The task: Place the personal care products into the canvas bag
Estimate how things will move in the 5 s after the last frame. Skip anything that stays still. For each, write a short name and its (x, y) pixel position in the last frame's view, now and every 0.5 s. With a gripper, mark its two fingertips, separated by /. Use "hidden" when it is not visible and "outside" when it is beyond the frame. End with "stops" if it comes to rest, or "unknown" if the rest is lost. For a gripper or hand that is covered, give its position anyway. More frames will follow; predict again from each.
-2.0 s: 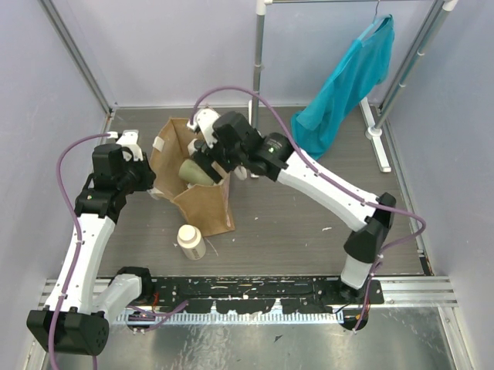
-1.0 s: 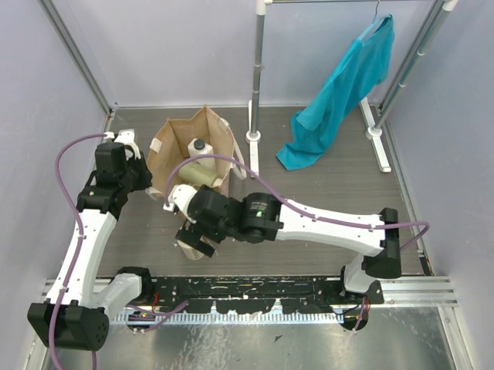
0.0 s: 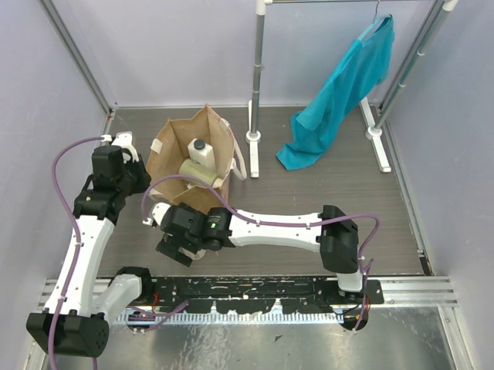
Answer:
cream bottle: (191, 242) (191, 242) (191, 242) (191, 242) (192, 238) (195, 228) (207, 176) (196, 155) (198, 157) (200, 171) (200, 187)
right gripper: (189, 264)/(198, 251) (189, 263)/(198, 250) (194, 266)/(203, 252) (193, 265)/(201, 251) (196, 255)/(203, 244) (203, 239)/(211, 227) (226, 189)/(222, 181) (200, 164)/(219, 172) (200, 161)/(214, 165) (202, 177)/(214, 173) (204, 197)/(214, 191)

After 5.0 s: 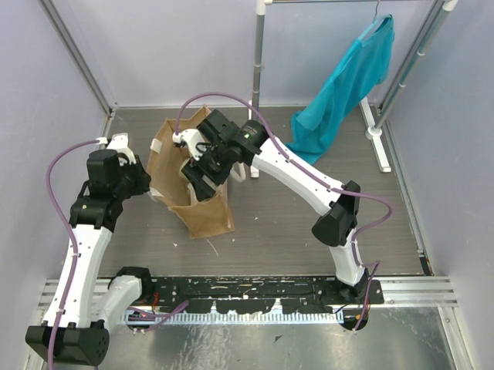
cream bottle: (200, 188) (199, 195) hidden hidden hidden hidden (208, 205) stops
tan canvas bag: (194, 173) (195, 175) (195, 178) (196, 180) (196, 181) (197, 182) stops
olive green bottle: (199, 174) hidden hidden hidden (201, 179) (202, 180) hidden (208, 187) stops
white bottle with dark cap: hidden hidden hidden (205, 160) (206, 160) (209, 162) (212, 165) hidden (213, 166) stops
left gripper: (150, 188)/(146, 192) (151, 187)/(147, 191) (151, 187)/(147, 191) (152, 187)/(148, 191) (153, 186)/(149, 190) (153, 185)/(150, 190) (153, 182)/(149, 187) (145, 150)/(152, 175) (138, 126)/(147, 162) (128, 127)/(138, 161) (120, 129)/(131, 160)
right gripper: (204, 199)/(214, 193) (205, 206)/(214, 199) (208, 212)/(216, 205) (209, 217)/(217, 211) (209, 222)/(218, 215) (211, 226)/(220, 219) (205, 225)/(220, 218) (207, 206)/(220, 194) (240, 156)/(254, 149) (283, 147)/(298, 142) (286, 148)/(301, 144)

